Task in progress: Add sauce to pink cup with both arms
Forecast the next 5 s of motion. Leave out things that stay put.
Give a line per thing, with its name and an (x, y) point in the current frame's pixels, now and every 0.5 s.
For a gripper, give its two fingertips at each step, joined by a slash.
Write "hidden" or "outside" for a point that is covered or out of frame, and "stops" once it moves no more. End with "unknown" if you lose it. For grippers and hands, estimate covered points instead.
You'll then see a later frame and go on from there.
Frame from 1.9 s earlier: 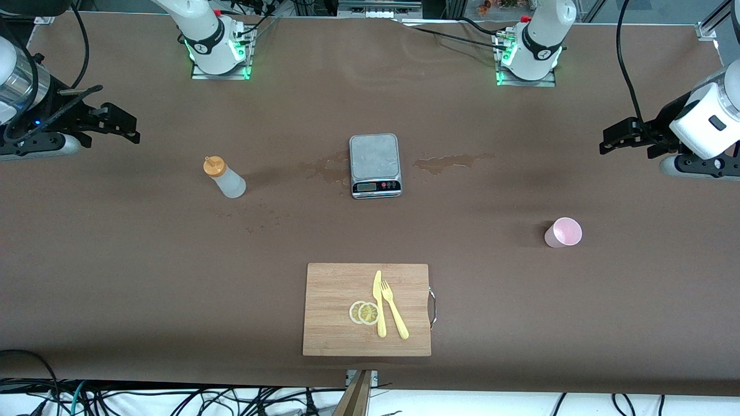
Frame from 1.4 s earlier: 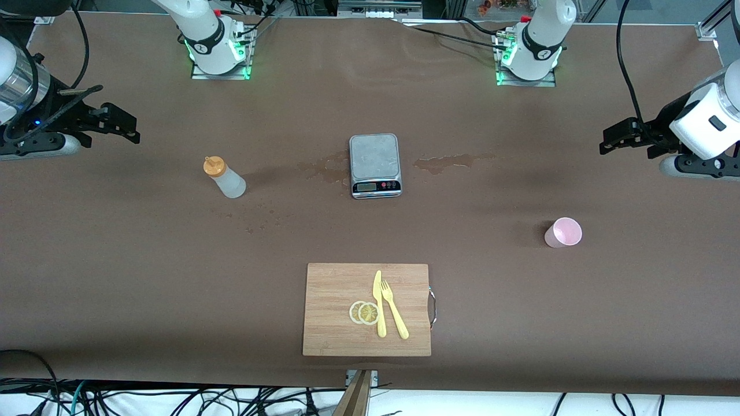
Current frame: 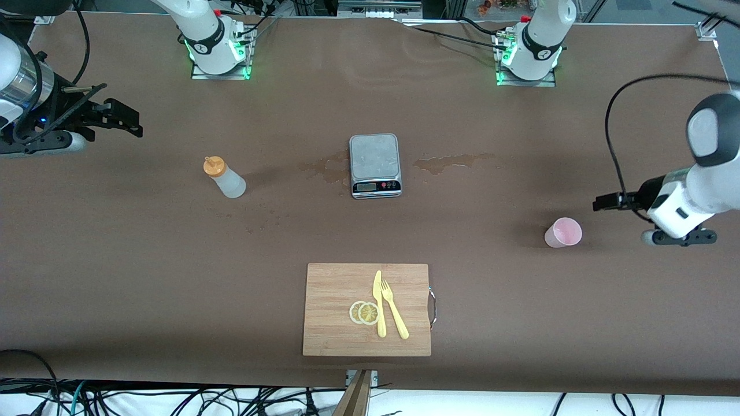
pink cup: (563, 232) (563, 232) (563, 232) (564, 233) (558, 235) (515, 229) (443, 201) (390, 165) (374, 152) stops
robot's left gripper: (595, 206)/(631, 205) (580, 228)/(613, 229) (574, 233)/(605, 234) (574, 234)/(594, 235) (576, 235)/(578, 235) (528, 231)/(529, 231) (454, 199)/(455, 199) (403, 161)/(405, 161) (385, 146)/(386, 146) (382, 145)/(383, 145) (376, 148)/(390, 145)
robot's right gripper: (95, 137)/(139, 133) (87, 134)/(132, 130) (79, 134)/(126, 129) (78, 134)/(125, 130) (78, 134)/(125, 130) (77, 135)/(124, 131) (78, 136)/(125, 132) (78, 136)/(125, 132) (77, 136)/(124, 133) stops

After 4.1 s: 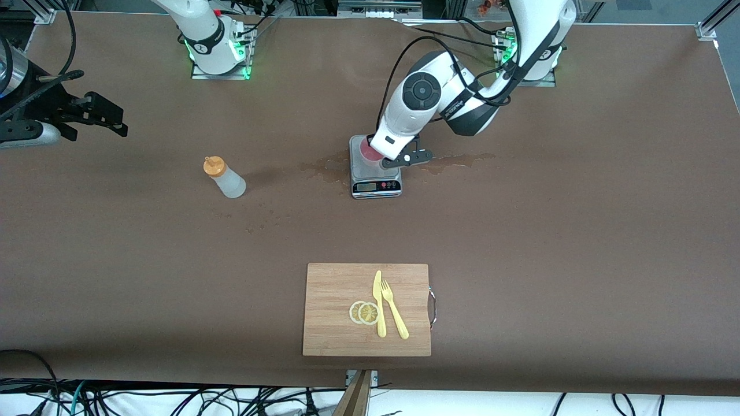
robot's left gripper: (384, 146)/(385, 145) (382, 145)/(383, 144) (375, 149)/(391, 145) (370, 158)/(402, 152) (437, 184)/(475, 181) (542, 188)/(583, 184) (600, 171)/(644, 171) (620, 163)/(665, 164) (617, 162)/(661, 163) stops
robot's right gripper: (77, 137)/(124, 133) (74, 139)/(120, 136) (77, 142)/(123, 130) (95, 155)/(131, 127) (110, 185)/(131, 150) (141, 192)/(150, 156) (174, 189)/(175, 155) (200, 192)/(197, 162) (222, 195)/(219, 166) (235, 193)/(232, 167) (239, 189)/(235, 170)

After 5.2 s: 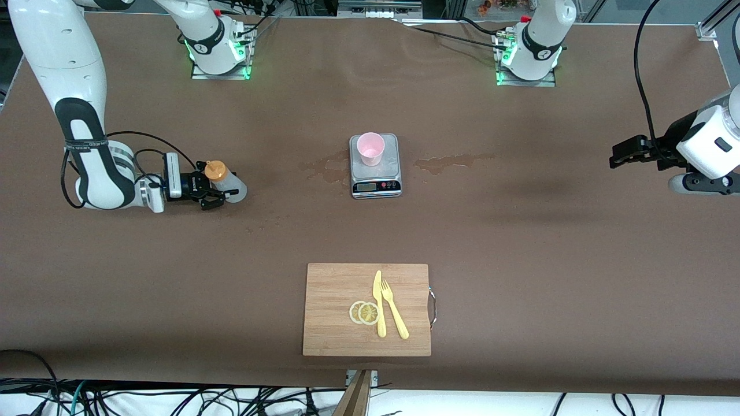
sauce bottle with orange cap: (227, 181) (246, 179) (265, 177) (283, 173) (298, 168) (302, 160) (305, 157) (308, 155) (313, 150) (317, 146) (319, 143)
robot's right gripper: (238, 190)/(236, 175) (243, 205)/(241, 192) (264, 200)/(262, 186) (273, 189)/(272, 177) (288, 180)/(288, 168) (299, 170)/(298, 158) (299, 165)/(298, 153) (300, 164)/(300, 152) (306, 160)/(305, 149) (307, 157)/(307, 145) (306, 153)/(307, 141)

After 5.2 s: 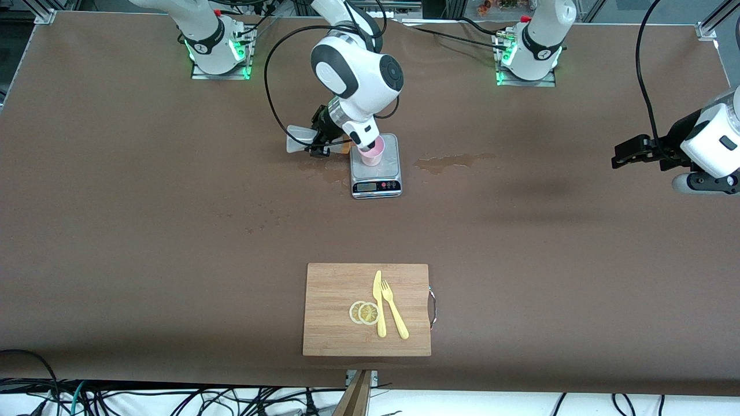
sauce bottle with orange cap: (319, 142) (319, 140) (319, 140) (317, 143) (301, 156) (260, 179) (223, 185) (217, 184) (211, 182) stops
robot's right gripper: (306, 152)/(307, 140) (306, 150)/(306, 139) (306, 150)/(307, 139) (315, 145)/(319, 134) (293, 163)/(297, 150) (261, 186)/(262, 172) (236, 194)/(234, 180) (236, 187)/(233, 176) (225, 188)/(222, 174) (206, 196)/(199, 167) (157, 192)/(149, 161)

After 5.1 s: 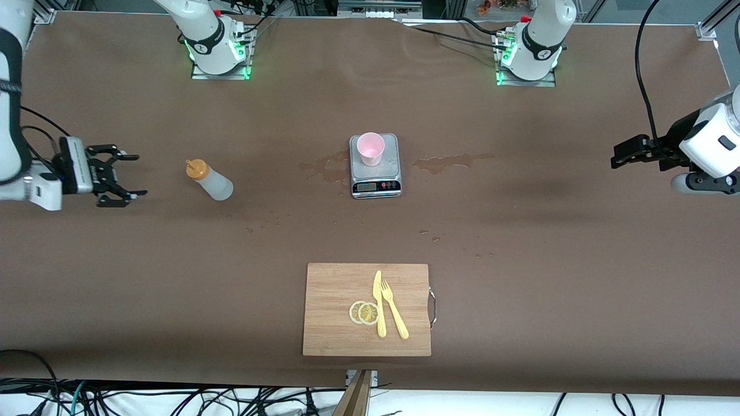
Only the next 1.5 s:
robot's right gripper: (147, 191)/(139, 159) (105, 185)/(111, 147) (92, 186)/(122, 155) (92, 166)/(135, 155)

